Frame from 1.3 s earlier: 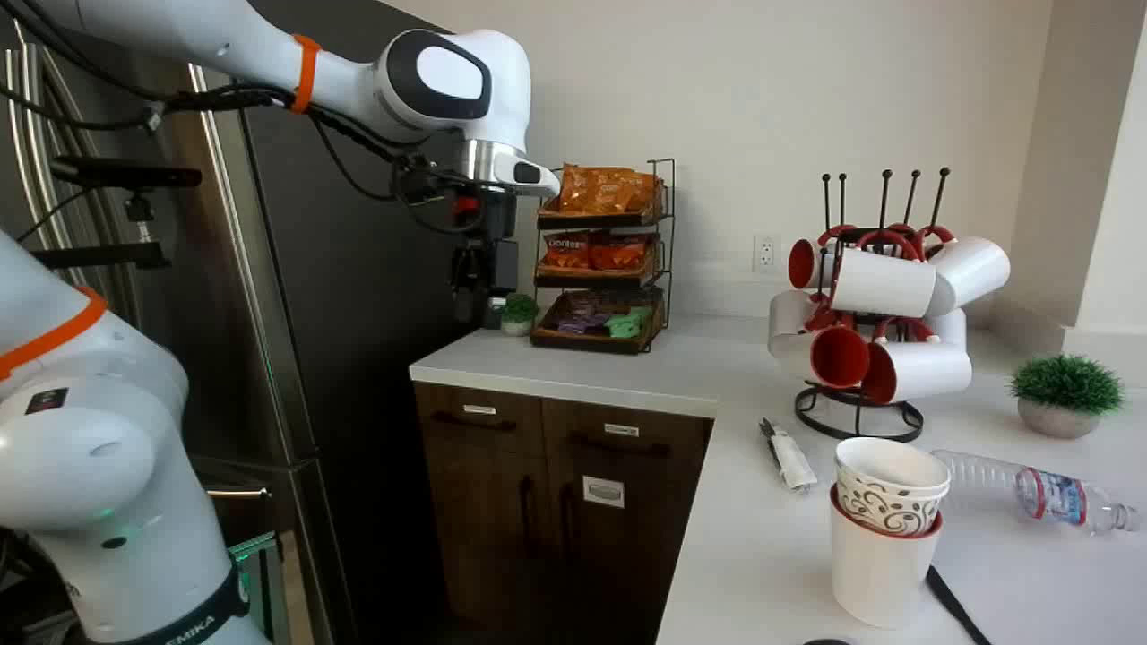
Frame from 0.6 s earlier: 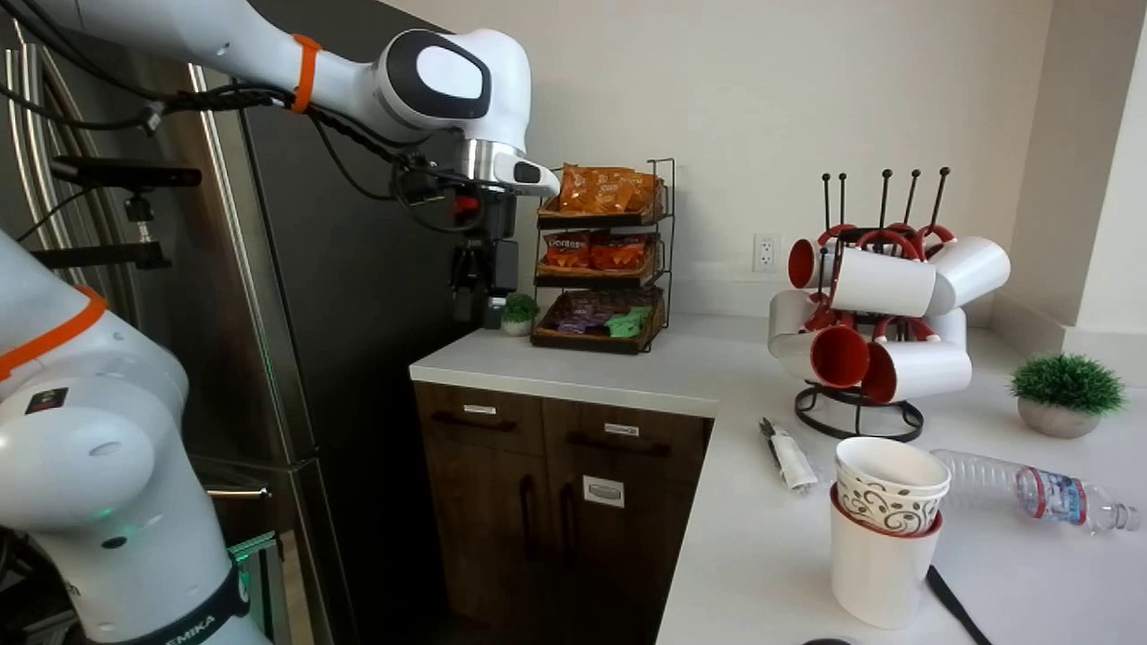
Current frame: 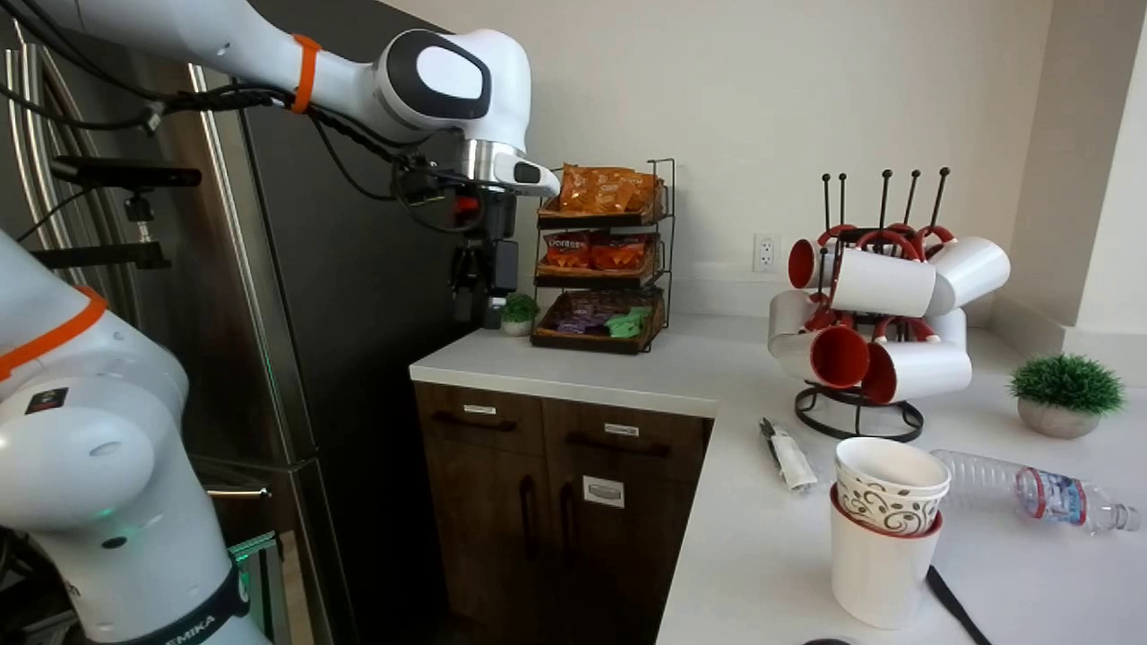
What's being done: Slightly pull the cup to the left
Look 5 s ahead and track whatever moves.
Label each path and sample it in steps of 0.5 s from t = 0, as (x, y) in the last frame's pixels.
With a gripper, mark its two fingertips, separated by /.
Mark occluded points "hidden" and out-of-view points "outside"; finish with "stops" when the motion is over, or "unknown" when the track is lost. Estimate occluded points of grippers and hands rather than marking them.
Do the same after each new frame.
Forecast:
gripper: (492, 329)/(464, 322) (492, 329)/(464, 322) (492, 329)/(464, 322) (543, 331)/(516, 326) (626, 332)/(583, 331) (741, 333)/(676, 337) (834, 361)/(752, 365) (851, 374)/(766, 376) (867, 390)/(782, 391) (925, 441)/(831, 439) (963, 488)/(862, 480)

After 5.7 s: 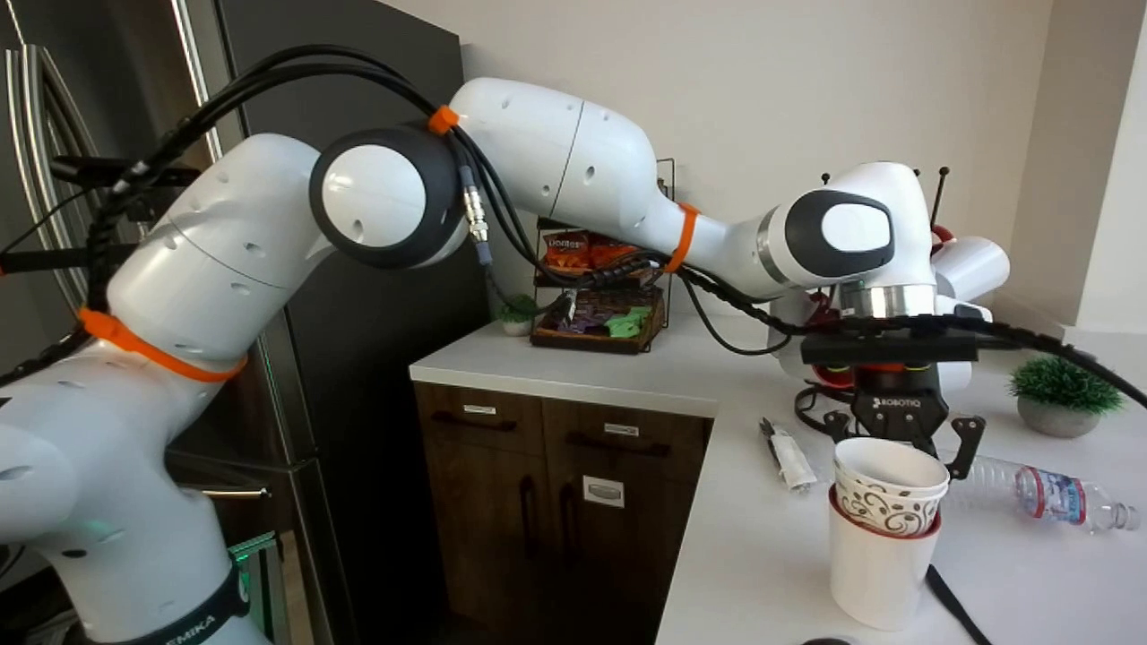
stack of white cups: (887, 530) (874, 521) (859, 505) (839, 488) (824, 479) (811, 476) (805, 482) (815, 490) stops
gripper: (938, 522)/(887, 515) (906, 511)/(884, 507) (888, 491)/(867, 488) (875, 472)/(857, 471) (854, 464)/(836, 464) (836, 459)/(819, 458) (823, 463)/(805, 464) (836, 468)/(819, 471) (840, 442)/(792, 451) (825, 386)/(751, 396) (796, 327)/(728, 326)

